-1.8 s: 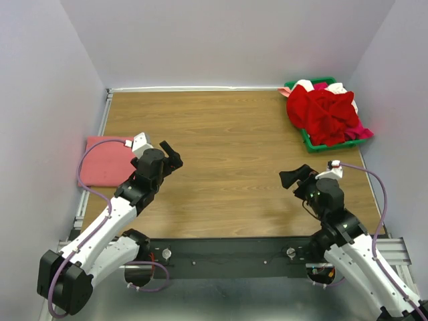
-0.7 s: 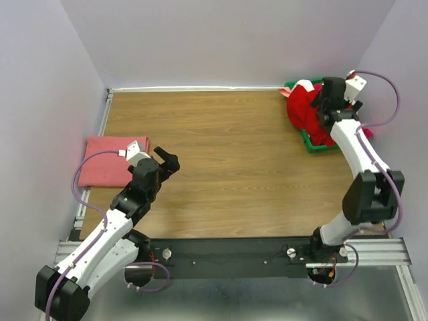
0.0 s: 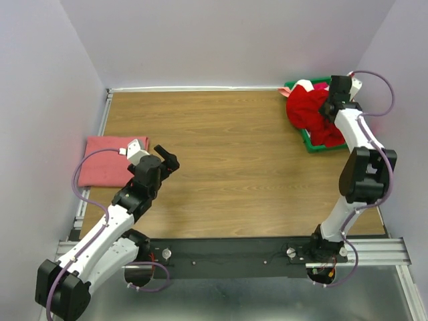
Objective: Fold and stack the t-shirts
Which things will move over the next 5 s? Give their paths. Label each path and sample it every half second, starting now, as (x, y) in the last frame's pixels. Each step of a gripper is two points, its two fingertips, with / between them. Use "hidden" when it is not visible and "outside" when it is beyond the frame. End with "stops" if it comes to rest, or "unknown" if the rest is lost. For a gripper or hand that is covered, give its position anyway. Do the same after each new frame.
red t-shirt: (320, 116) (298, 108) (266, 114) (238, 139) (235, 152) (225, 157) (218, 160) (218, 160) (218, 160) (219, 158) (210, 154)
robot's left gripper: (157, 167)/(174, 156) (163, 164)/(181, 156) (167, 165)/(184, 157) (170, 168)/(187, 160) (172, 172)/(190, 164) (181, 179)/(198, 173) (193, 195)/(211, 190) (192, 186)/(203, 182) (191, 180)/(191, 180) (173, 157)/(173, 157) (106, 134)/(106, 134)
robot's right gripper: (326, 113)/(327, 113) (338, 61)/(339, 61) (275, 66)/(275, 66) (249, 102)/(249, 102) (209, 130)/(211, 130) (204, 139)/(225, 138) (251, 142)/(272, 146) (243, 157)/(262, 149) (240, 152)/(244, 149) (257, 130)/(257, 130) (302, 105)/(302, 105)

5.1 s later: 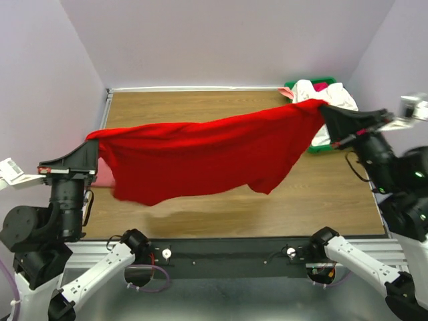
red t-shirt: (207, 153) (215, 166) (221, 152) (220, 150) (220, 149) (219, 148) (219, 148) (226, 146) (230, 144) (232, 144) (234, 144)
robot's left gripper: (95, 135)/(95, 135) (93, 137)/(93, 137) (95, 137)/(95, 137) (149, 104)/(149, 104) (156, 115)/(174, 107) (172, 152)/(192, 146) (179, 169)/(198, 164) (202, 156)/(221, 153) (216, 151)/(236, 151) (188, 190)/(208, 188) (187, 192)/(205, 189)
robot's right gripper: (321, 103)/(321, 103) (324, 102)/(324, 102) (342, 117)/(342, 117) (320, 93)/(320, 93) (274, 117)/(296, 119) (247, 158)/(267, 159) (245, 177)/(263, 181) (263, 171)/(281, 180) (274, 172)/(292, 182) (275, 175)/(293, 185) (276, 176)/(294, 186)

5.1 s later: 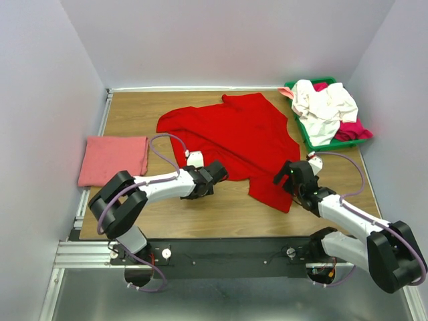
red t-shirt: (234, 144) (233, 144) (233, 145) (233, 145) (233, 145) (233, 145) (233, 146) (232, 146) (231, 145) (224, 147) (236, 166)
robot's left gripper: (186, 193)/(203, 190) (173, 199)/(189, 195) (173, 195)/(184, 192) (182, 194)/(182, 194) (186, 187)/(186, 187) (189, 183)/(189, 183) (189, 182)/(189, 182) (189, 181)/(189, 181) (188, 173)/(188, 173) (153, 121)/(153, 121) (61, 121)/(61, 121)
robot's right gripper: (276, 177)/(294, 187) (278, 176)/(296, 186) (279, 177)/(297, 188) (279, 178)/(298, 189) (279, 177)/(298, 186) (280, 191)/(298, 204) (280, 194)/(292, 203) (280, 199)/(283, 201) (284, 180)/(284, 180) (324, 115)/(324, 115) outside

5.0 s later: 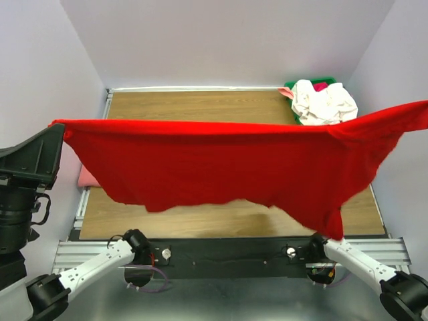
red t-shirt: (237, 167) (236, 192) (233, 192) (232, 186) (229, 186) (229, 194) (227, 192) (223, 179) (221, 181) (217, 190) (225, 183)
robot's left gripper: (60, 120)/(60, 120) (120, 107)/(120, 107) (163, 134)/(163, 134) (169, 120)/(169, 120) (162, 130)/(162, 130) (158, 142)/(158, 142) (154, 138)/(154, 138) (109, 123)/(109, 123) (16, 151)/(16, 151) (119, 113)/(119, 113) (155, 123)/(155, 123)
robot's right gripper: outside (354, 86)/(354, 86) (296, 121)/(296, 121) (289, 121)/(289, 121) (296, 133)/(296, 133) (297, 153)/(297, 153) (303, 152)/(303, 152) (354, 126)/(354, 126) (405, 129)/(405, 129) (321, 103)/(321, 103) (296, 122)/(296, 122)

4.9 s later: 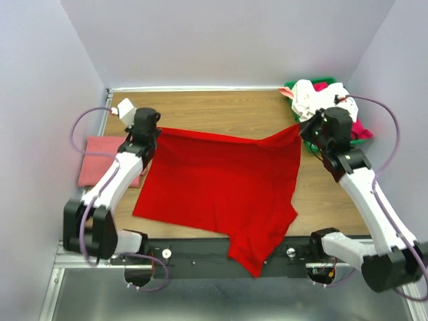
red t-shirt: (225, 185) (224, 177) (223, 176) (222, 181) (221, 183) stops
robot's left gripper: (149, 127)/(149, 127) (163, 112)/(163, 112) (161, 115)/(161, 115) (156, 126)/(156, 126) (147, 141)/(159, 132) (158, 132)/(173, 124) (165, 137)/(180, 131) (164, 138)/(175, 133) (163, 138)/(173, 133) (164, 133)/(180, 126) (172, 135)/(188, 128)
robot's right gripper: (301, 123)/(301, 123) (288, 117)/(288, 117) (289, 118)/(289, 118) (291, 144)/(291, 144) (284, 174)/(293, 180) (285, 152)/(299, 160) (284, 148)/(289, 150) (295, 153)/(295, 153) (301, 158)/(304, 160) (297, 144)/(303, 148) (296, 149)/(300, 150)

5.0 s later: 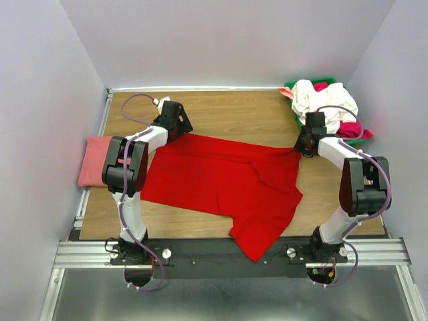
red t-shirt: (225, 183) (227, 182) (228, 182) (228, 183) (226, 182) (228, 176) (232, 170) stops
robot's left gripper: (172, 135)/(188, 128) (172, 137)/(188, 130) (172, 137)/(187, 130) (171, 137)/(187, 130) (167, 137)/(183, 130) (164, 136)/(180, 129) (164, 136)/(180, 128) (153, 140)/(170, 129) (148, 188)/(162, 172) (171, 193)/(188, 180) (176, 202)/(193, 189)
robot's right gripper: (296, 149)/(300, 150) (305, 147)/(305, 147) (304, 144)/(305, 144) (304, 142)/(313, 149) (276, 141)/(293, 149) (272, 135)/(289, 142) (272, 125)/(289, 131) (280, 132)/(299, 139) (286, 165)/(301, 176) (283, 170)/(299, 182) (283, 174)/(299, 185)

